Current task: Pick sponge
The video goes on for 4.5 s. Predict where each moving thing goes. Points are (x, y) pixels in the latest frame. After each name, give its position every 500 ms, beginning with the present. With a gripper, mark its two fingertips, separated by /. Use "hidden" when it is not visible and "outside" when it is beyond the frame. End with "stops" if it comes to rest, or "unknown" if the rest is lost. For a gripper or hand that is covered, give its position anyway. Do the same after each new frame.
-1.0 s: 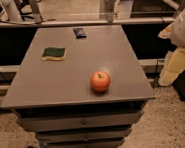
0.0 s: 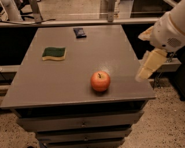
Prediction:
green and yellow sponge: (54, 54) (54, 54) (54, 54) (54, 54) (54, 54) (54, 54) (54, 54) (54, 54) (54, 54) (58, 49)
robot gripper: (139, 79)/(139, 37) (111, 71)/(117, 34) (82, 62)/(95, 31) (75, 61)/(86, 30) (67, 60)/(78, 30) (61, 60)/(72, 31) (57, 61)/(68, 36) (55, 62)/(65, 40) (54, 59)/(61, 46) (59, 54)/(65, 43)

